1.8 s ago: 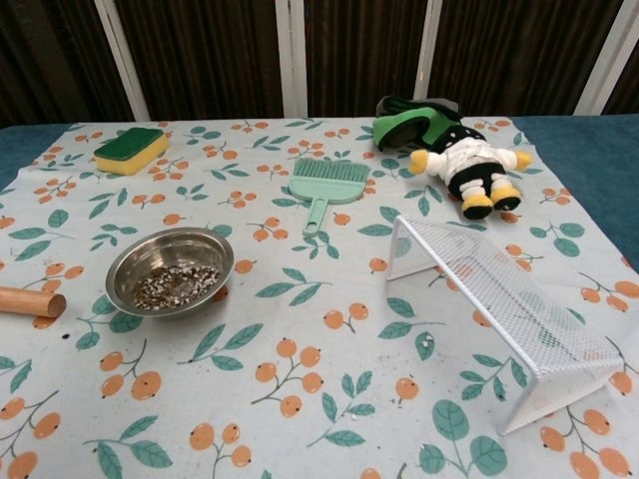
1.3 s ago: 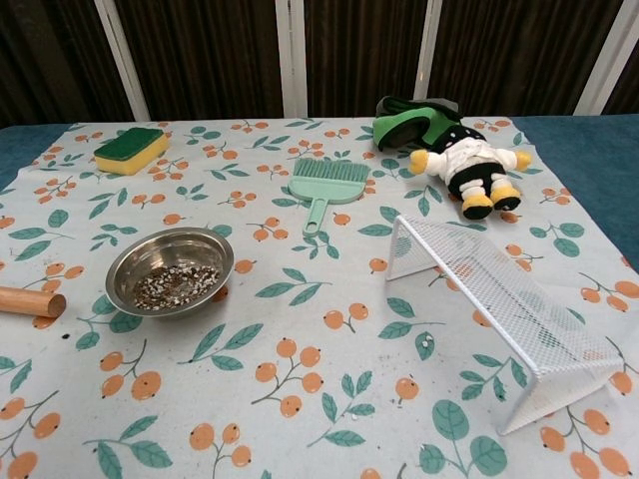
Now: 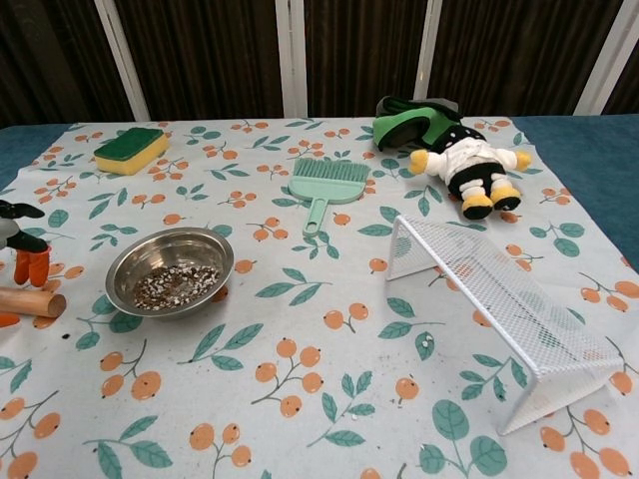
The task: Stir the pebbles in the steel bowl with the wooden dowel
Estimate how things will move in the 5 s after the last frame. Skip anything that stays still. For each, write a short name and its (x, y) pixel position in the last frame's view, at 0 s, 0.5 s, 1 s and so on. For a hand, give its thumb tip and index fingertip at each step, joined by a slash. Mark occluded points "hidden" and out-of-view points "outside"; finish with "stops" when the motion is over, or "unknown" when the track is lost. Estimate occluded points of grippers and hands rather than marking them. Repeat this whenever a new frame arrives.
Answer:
wooden dowel: (28, 301) (27, 302) (28, 301) (32, 260) (38, 172) (60, 101) (87, 89) (126, 121) (114, 154) (114, 174) (124, 186)
robot hand with orange fingertips: (17, 319)/(38, 283) (20, 318)/(32, 289) (30, 316)/(28, 289) (43, 275)/(37, 250) (31, 167)/(21, 138) (24, 52)/(12, 28) (45, 14)/(27, 0) (89, 44)/(67, 23) (90, 91)/(67, 58) (95, 112)/(74, 80) (111, 128)/(91, 97)

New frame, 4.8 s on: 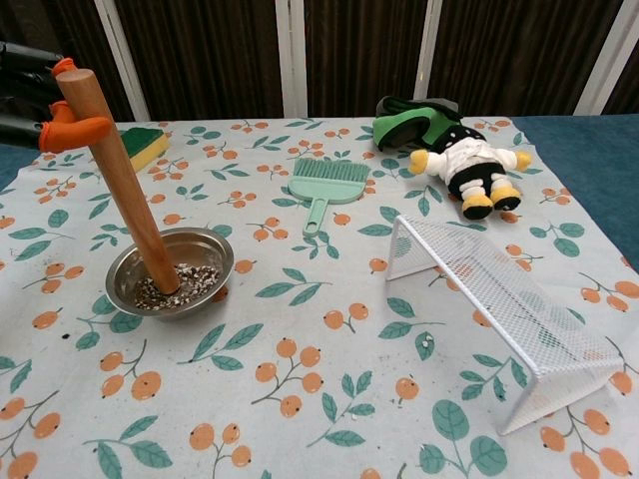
wooden dowel: (123, 186) (127, 188) (136, 156) (132, 182) (132, 190) (124, 163) (96, 125) (28, 140) hidden hidden (3, 155)
robot hand with orange fingertips: (108, 126)/(88, 95) (115, 131)/(95, 100) (117, 91)/(95, 58) (118, 122)/(98, 92) (121, 133)/(101, 103) (108, 101)/(85, 70) (69, 49)/(46, 20) outside outside outside outside

